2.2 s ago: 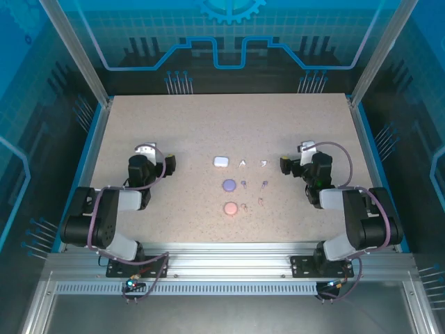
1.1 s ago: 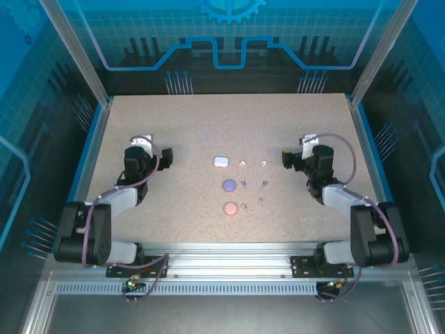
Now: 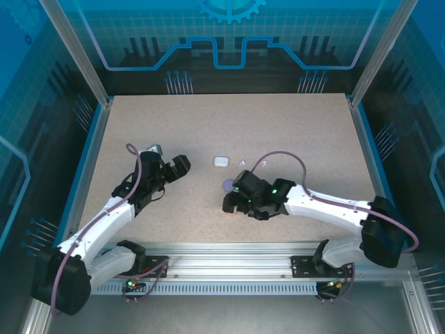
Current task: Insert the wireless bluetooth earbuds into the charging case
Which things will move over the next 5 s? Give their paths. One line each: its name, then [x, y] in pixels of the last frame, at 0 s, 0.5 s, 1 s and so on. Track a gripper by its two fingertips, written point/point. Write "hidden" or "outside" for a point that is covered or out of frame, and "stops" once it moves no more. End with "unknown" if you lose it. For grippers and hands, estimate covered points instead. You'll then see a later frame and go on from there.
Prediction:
pink round charging case: [231, 208] hidden hidden [229, 208] [227, 208] [227, 208] [227, 208] [226, 207] [225, 206] [226, 192] [218, 168]
robot's left gripper: [166, 171]/[185, 161] [168, 175]/[187, 164] [167, 173]/[187, 163] [167, 172]/[187, 162] [167, 172]/[186, 162] [166, 172]/[185, 161] [166, 172]/[185, 161] [166, 172]/[185, 161] [168, 174]/[186, 163] [172, 181]/[187, 172] [184, 182]/[196, 174]
robot's right gripper: [229, 207]/[252, 212] [216, 208]/[239, 215] [213, 207]/[236, 214] [210, 202]/[234, 209] [212, 198]/[236, 204] [217, 202]/[238, 205] [217, 205]/[235, 208] [218, 206]/[233, 208] [219, 206]/[230, 208] [224, 192]/[234, 195] [213, 161]/[222, 168]

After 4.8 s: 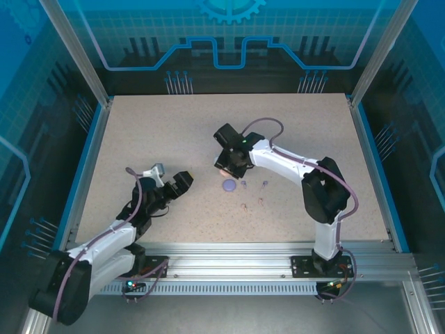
pink round charging case: [225, 171] [208, 165] [203, 165] [202, 166] [201, 166] [201, 166] [201, 166] [205, 166] [216, 167] [221, 169] [223, 172]
robot's left gripper: [179, 184]/[191, 175] [188, 180]/[200, 174] [193, 174]/[201, 171] [196, 170]/[202, 168] [197, 170]/[201, 168] [197, 168]/[201, 167] [198, 169]/[200, 167] [200, 170]/[203, 169] [213, 170]/[215, 170] [219, 174]/[221, 174] [219, 174]/[221, 175]
robot's right gripper: [221, 168]/[230, 173] [203, 161]/[211, 168] [196, 163]/[204, 170] [196, 163]/[204, 170] [195, 163]/[203, 170] [194, 162]/[202, 169] [195, 163]/[203, 169] [206, 155]/[222, 169] [245, 159]/[262, 164] [225, 170]/[239, 167] [224, 170]/[238, 168]

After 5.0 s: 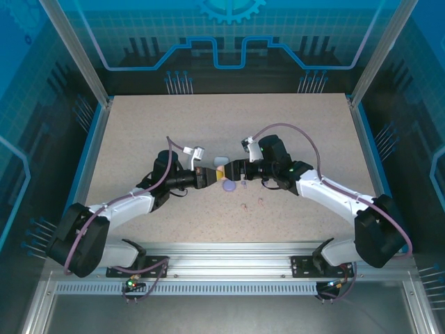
pink round charging case: [223, 172] [222, 172] [222, 172] [225, 179] [228, 186] [230, 193] [235, 196] [240, 199] [239, 201] [226, 200] [219, 199]
robot's left gripper: [219, 174]/[221, 175] [219, 174]/[220, 174] [219, 174]/[220, 174] [218, 173]/[220, 173] [207, 185]/[208, 184] [198, 197]/[198, 197] [190, 192]/[197, 188] [187, 182]/[204, 174] [186, 178]/[204, 171] [183, 177]/[200, 169] [167, 170]/[183, 158]
robot's right gripper: [224, 170]/[238, 168] [234, 173]/[247, 173] [233, 169]/[245, 168] [222, 171]/[233, 171] [211, 182]/[221, 184] [202, 173]/[214, 177] [216, 180]/[233, 182] [235, 189]/[256, 190] [226, 200]/[245, 201] [205, 191]/[224, 192] [208, 193]/[227, 194]

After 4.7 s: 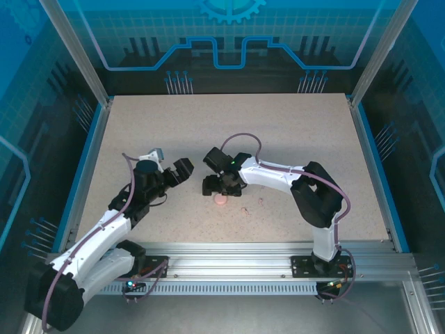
robot's left gripper: [173, 172]/[190, 163] [167, 170]/[183, 159] [166, 168]/[181, 156] [166, 164]/[180, 151] [167, 163]/[181, 150] [167, 163]/[181, 150] stops
robot's right gripper: [208, 192]/[228, 193] [202, 192]/[221, 193] [195, 187]/[215, 187] [205, 201]/[226, 207] [201, 196]/[221, 203] [201, 187]/[221, 193] [206, 191]/[225, 198] [205, 193]/[222, 202] [207, 196]/[221, 204] [209, 196]/[222, 204] [211, 196]/[223, 203]

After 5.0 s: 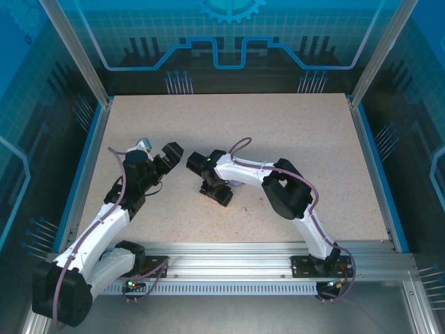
pink round charging case: [215, 198] [220, 192] [222, 184] [218, 170] [214, 165] [211, 165] [209, 163] [211, 162] [213, 160] [222, 166] [222, 167]
robot's left gripper: [166, 161]/[180, 147] [169, 164]/[182, 151] [183, 179]/[193, 170] [204, 182]/[212, 180] [205, 172]/[211, 171] [204, 167]/[209, 166] [205, 163]/[208, 163] [205, 162]/[207, 162] [212, 163]/[214, 163] [221, 169]/[223, 170] [222, 170]/[223, 170]
robot's right gripper: [211, 196]/[223, 203] [214, 196]/[223, 201] [223, 173]/[232, 179] [215, 159]/[224, 165] [206, 161]/[215, 168] [202, 162]/[211, 168] [201, 159]/[209, 166] [197, 156]/[210, 167] [238, 144]/[254, 156] [236, 164]/[249, 164] [226, 166]/[239, 165]

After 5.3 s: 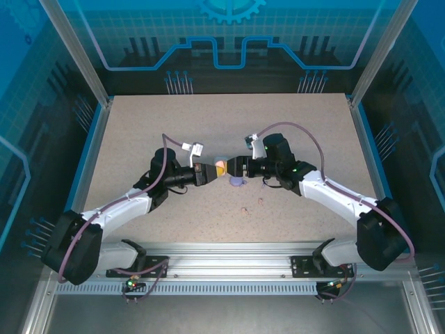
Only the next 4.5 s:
pink round charging case: [222, 168] [221, 167] [221, 167] [221, 166] [220, 166] [223, 159] [232, 144] [236, 151] [232, 148] [229, 149]
robot's left gripper: [220, 171]/[222, 171] [220, 170]/[222, 170] [220, 170]/[222, 170] [220, 170]/[222, 170] [220, 169]/[222, 170] [219, 167]/[222, 168] [211, 140]/[224, 144] [210, 139]/[220, 141] [222, 153]/[228, 154] [226, 152]/[230, 153]
robot's right gripper: [226, 165]/[238, 165] [234, 169]/[245, 169] [229, 168]/[235, 168] [226, 168]/[232, 168] [224, 169]/[226, 169] [225, 166]/[225, 166] [238, 145]/[238, 145] [242, 149]/[242, 149] [238, 146]/[238, 146] [231, 146]/[231, 146]

